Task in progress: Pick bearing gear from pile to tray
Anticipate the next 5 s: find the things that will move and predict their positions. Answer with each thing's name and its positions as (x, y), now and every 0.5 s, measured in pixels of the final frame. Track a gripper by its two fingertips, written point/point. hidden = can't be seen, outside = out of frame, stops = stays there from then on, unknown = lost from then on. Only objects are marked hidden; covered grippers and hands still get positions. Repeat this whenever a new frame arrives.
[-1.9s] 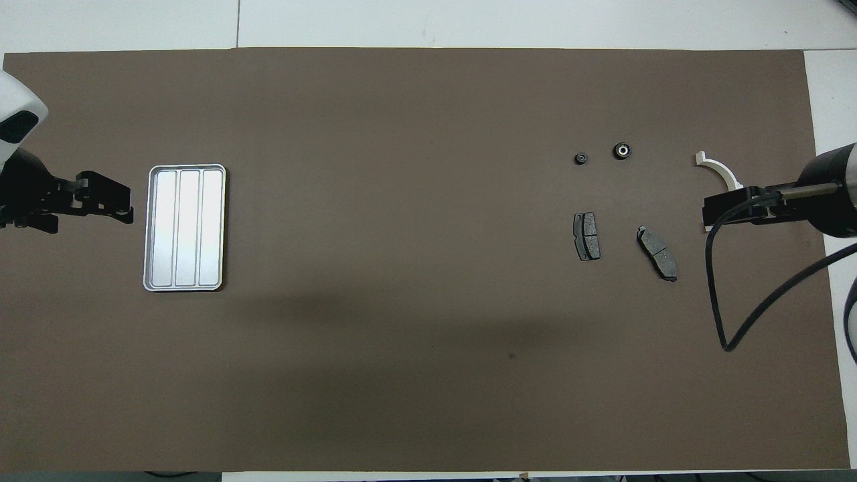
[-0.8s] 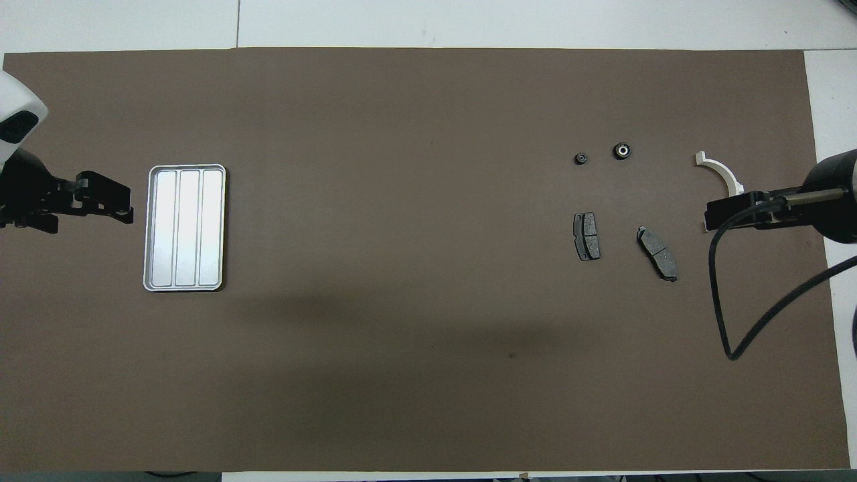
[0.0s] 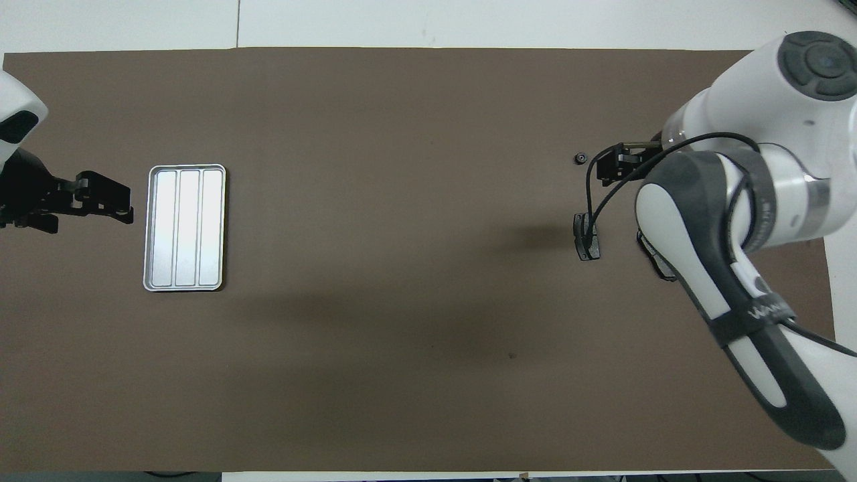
robot's right gripper: (657, 181)/(602, 178) (609, 167)/(562, 162) (604, 158)/(559, 150) (603, 161)/(566, 153) (604, 168)/(569, 161) (588, 164)/(576, 162) (592, 167)/(580, 165) (524, 189)/(510, 186) (392, 231)/(381, 222) (382, 245)/(373, 237) (389, 246)/(376, 234)

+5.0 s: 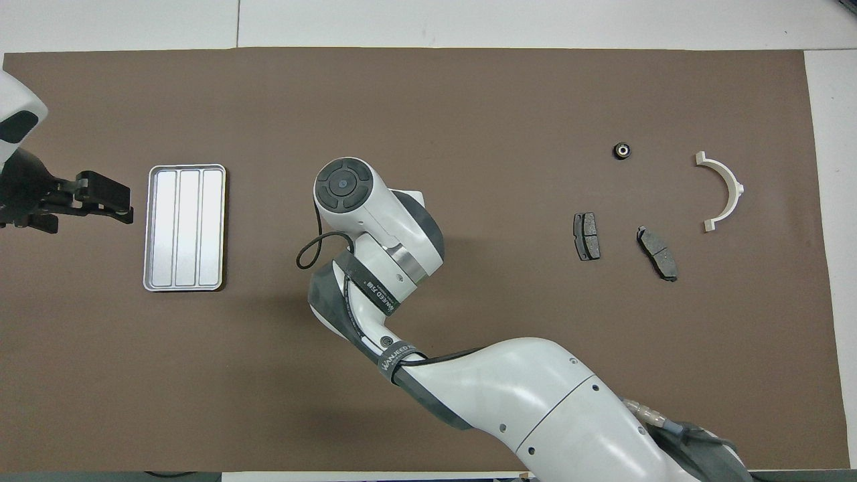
robot's left gripper: (126, 215)/(55, 225) (126, 215)/(55, 225) (126, 215)/(55, 225) (125, 215)/(54, 225) (132, 203)/(62, 220) (340, 201)/(287, 220) (392, 220)/(354, 238) (401, 230)/(367, 248) (400, 227)/(367, 245) (390, 233)/(375, 241) (359, 231)/(348, 236)
robot's right gripper: (391, 246)/(377, 233) (531, 174)/(481, 151) (658, 132)/(605, 128) (655, 138)/(607, 136) (642, 143)/(596, 142) (643, 149)/(601, 149) (629, 148)/(611, 148) (631, 153)/(614, 153) (670, 152)/(649, 153) (683, 153)/(660, 153) (680, 153)/(658, 154)

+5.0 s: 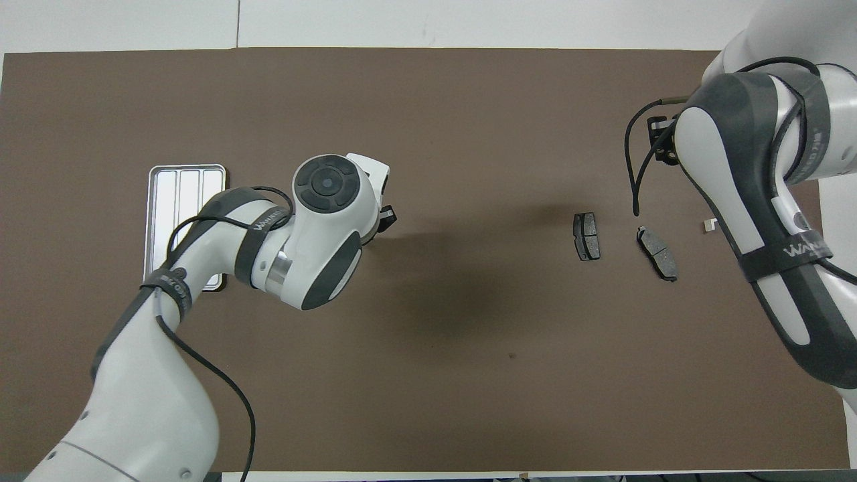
robot's left gripper: (368, 233)/(357, 238) (217, 234)/(203, 236) (185, 252)/(173, 252) (181, 261)/(169, 261) (192, 262)/(180, 262) (202, 255)/(163, 256) (235, 226)/(185, 233) (359, 233)/(313, 252) (396, 215)/(358, 236) (392, 218)/(359, 236) (386, 225)/(367, 235)
robot's right gripper: (682, 153)/(660, 154) (567, 181)/(545, 178) (428, 237)/(410, 228) (382, 244)/(367, 236) (378, 234)/(363, 226) (386, 232)/(369, 223) (430, 213)/(389, 187) (484, 183)/(436, 162) (584, 154)/(530, 151) (697, 162)/(636, 169) (787, 206)/(713, 215)

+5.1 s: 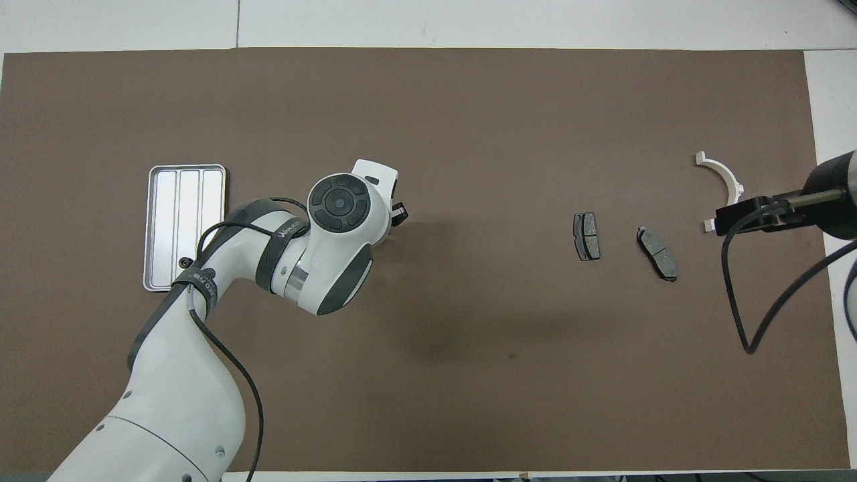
robot's left gripper: (383, 226)/(369, 234) (319, 210)/(302, 216) (177, 198)/(158, 200) (188, 199)/(171, 200) (195, 203)/(178, 204) (162, 192)/(113, 200) (92, 223)/(29, 232) (102, 218)/(35, 223) (108, 211)/(39, 218) (125, 210)/(55, 213) (125, 208)/(55, 211)
robot's right gripper: (797, 218)/(722, 226) (812, 226)/(737, 231) (818, 208)/(742, 214) stops

